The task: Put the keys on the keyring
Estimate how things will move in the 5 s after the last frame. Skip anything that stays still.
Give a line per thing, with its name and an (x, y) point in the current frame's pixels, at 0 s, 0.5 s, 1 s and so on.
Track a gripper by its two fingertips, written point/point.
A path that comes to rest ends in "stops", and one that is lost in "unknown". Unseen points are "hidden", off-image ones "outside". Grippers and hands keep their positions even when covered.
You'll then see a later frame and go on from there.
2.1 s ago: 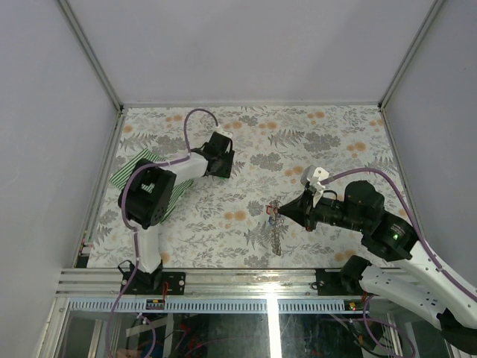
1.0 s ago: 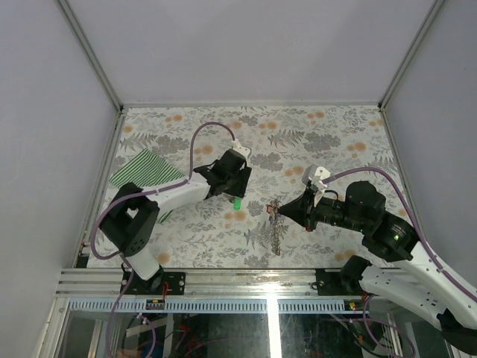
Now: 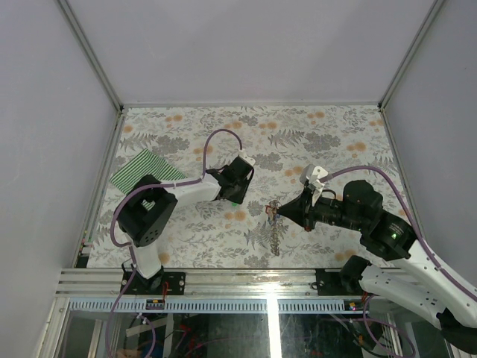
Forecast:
key with green tag: (234, 201) (234, 201) (235, 201) (235, 200) (235, 199) (235, 199) (237, 197) (241, 194) (241, 177) (238, 173) (241, 181)
large metal keyring with tagged keys: (274, 227) (273, 227) (273, 227) (273, 227) (273, 227) (273, 227) (273, 227) (273, 227) (266, 223) (257, 217) (253, 209)
robot's left gripper: (234, 196)/(240, 198) (232, 193)/(242, 197) (233, 189)/(243, 192) (229, 187)/(235, 187) (230, 190)/(237, 190) (232, 190)/(237, 191) (233, 192)/(237, 192) (236, 188)/(236, 188) (241, 170)/(241, 170) (236, 168)/(236, 168) (240, 175)/(240, 175)
robot's right gripper: (278, 210)/(278, 210) (276, 210)/(276, 210) (277, 210)/(277, 210) (277, 210)/(277, 210) (277, 210)/(277, 210) (277, 210)/(277, 210) (277, 210)/(277, 210) (277, 210)/(277, 210) (270, 206)/(270, 206) (256, 203)/(256, 203) (255, 187)/(255, 187)

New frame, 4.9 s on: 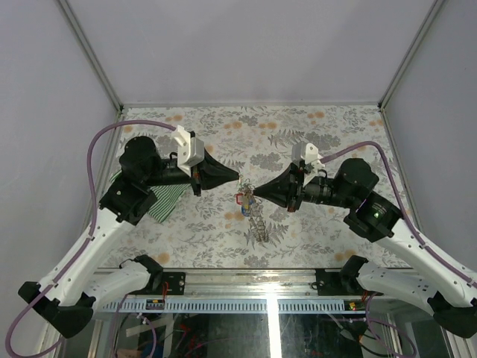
large metal keyring with tagged keys: (252, 211) (263, 192) (253, 200) (256, 212) (256, 215) (253, 205) (254, 203) (253, 206) (253, 204) (249, 214) (252, 203)
robot's right gripper: (254, 190)/(254, 190) (266, 171)/(266, 171) (262, 178)/(262, 178) (259, 184)/(259, 184) (261, 201)/(261, 201) (259, 194)/(259, 194) (260, 190)/(260, 190) (257, 180)/(257, 180) (258, 178)/(258, 178) (252, 187)/(252, 187) (252, 183)/(252, 183)

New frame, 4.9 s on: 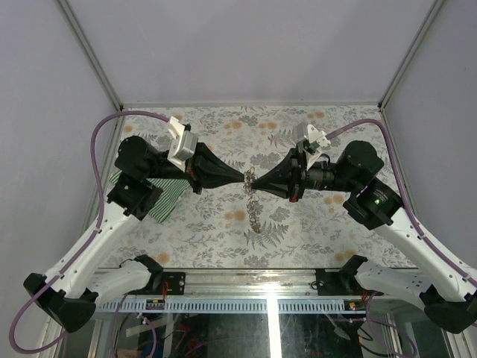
large metal keyring with tagged keys: (252, 201) (249, 213) (246, 214) (251, 203) (257, 206) (260, 201) (261, 200) (260, 196) (258, 193) (256, 192) (255, 188)
robot's right gripper: (252, 183)/(252, 183) (252, 184)/(252, 184) (249, 185)/(249, 185) (252, 180)/(252, 180) (256, 179)/(256, 179) (260, 178)/(260, 178) (264, 182)/(264, 182) (266, 177)/(266, 177) (260, 178)/(260, 178) (255, 175)/(255, 175) (257, 168)/(257, 168)

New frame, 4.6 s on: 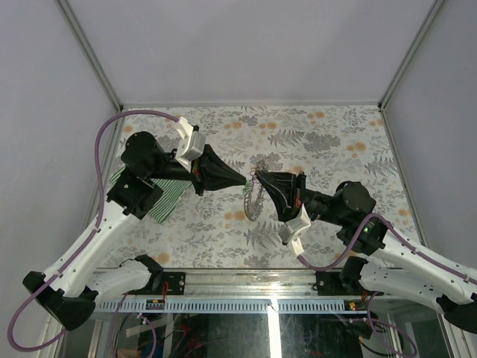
key with green tag: (247, 186) (247, 179) (246, 172) (246, 169) (245, 168) (247, 164) (250, 162) (253, 161) (253, 161) stops
large metal keyring with tagged keys: (255, 192) (255, 186) (255, 181) (257, 182) (261, 196) (264, 183) (270, 176) (277, 172) (286, 169) stops
robot's left gripper: (247, 180)/(247, 180) (246, 170)/(246, 170) (246, 164)/(246, 164) (246, 161)/(246, 161) (244, 159)/(244, 159) (247, 156)/(247, 156) (252, 152)/(252, 152) (253, 152)/(253, 152) (252, 152)/(252, 152) stops
robot's right gripper: (256, 173)/(256, 173) (258, 164)/(258, 164) (260, 156)/(260, 156) (259, 158)/(259, 158) (259, 180)/(259, 180) (262, 164)/(262, 164) (271, 149)/(271, 149) (283, 136)/(283, 136) (291, 130)/(291, 130) (293, 135)/(293, 135) (297, 139)/(297, 139)

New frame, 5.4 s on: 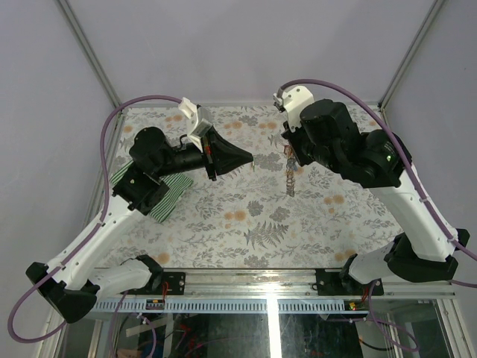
key with green tag: (253, 164) (252, 164) (248, 167) (244, 175) (242, 179) (242, 178) (243, 177) (242, 183) (239, 202) (236, 214) (235, 213)
large metal keyring with tagged keys: (290, 169) (286, 174) (287, 197) (272, 214) (257, 224) (250, 230) (241, 234) (243, 232) (253, 229) (261, 228) (261, 229)
robot's left gripper: (253, 155)/(253, 155) (252, 156)/(252, 156) (247, 158)/(247, 158) (243, 165)/(243, 165) (244, 175)/(244, 175) (243, 171)/(243, 171) (244, 171)/(244, 171) (243, 170)/(243, 170) (240, 198)/(240, 198) (234, 205)/(238, 207) (236, 172)/(241, 180)
robot's right gripper: (294, 143)/(294, 143) (289, 147)/(289, 147) (284, 179)/(284, 179) (264, 199)/(264, 199) (252, 206)/(252, 206) (248, 215)/(248, 215) (244, 220)/(244, 220) (242, 216)/(242, 216) (259, 213)/(259, 213) (264, 215)/(264, 215) (263, 214)/(263, 214)

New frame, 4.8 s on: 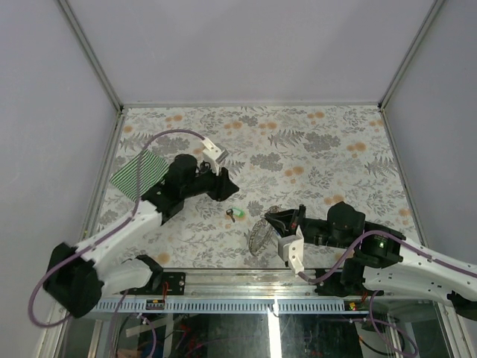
large metal keyring with tagged keys: (262, 230) (257, 227) (257, 224) (256, 220) (256, 217) (257, 215) (254, 221) (258, 222) stops
robot's left gripper: (234, 183)/(240, 188) (244, 177)/(246, 188) (249, 189)/(250, 202) (256, 198)/(257, 209) (259, 199)/(259, 210) (258, 200)/(259, 209) (250, 196)/(251, 204) (255, 197)/(256, 205) stops
robot's right gripper: (264, 216)/(264, 216) (259, 211)/(259, 211) (259, 206)/(259, 206) (257, 206)/(257, 206) (257, 205)/(257, 205) (258, 205)/(258, 205) (261, 203)/(261, 203) stops

